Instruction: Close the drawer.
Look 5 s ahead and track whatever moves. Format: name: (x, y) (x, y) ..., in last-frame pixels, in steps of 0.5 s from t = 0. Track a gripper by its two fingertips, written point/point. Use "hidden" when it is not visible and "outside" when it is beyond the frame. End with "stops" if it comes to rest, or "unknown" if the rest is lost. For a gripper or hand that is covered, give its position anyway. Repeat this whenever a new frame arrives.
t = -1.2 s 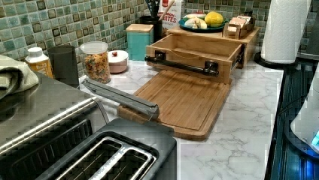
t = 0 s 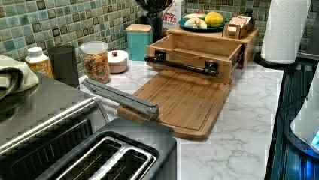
wooden drawer with black handle: (195, 56) (195, 56) (195, 56) (195, 56) (196, 55) (197, 54) (200, 52) (207, 46) (211, 43) stops
black robot gripper: (155, 38)/(158, 37) (150, 46)/(153, 45) (152, 59)/(155, 59) (157, 75)/(161, 74) (166, 77)/(170, 76) (170, 73)/(174, 73) (174, 71)/(178, 71) (184, 62)/(187, 61) (191, 56)/(194, 56) stops

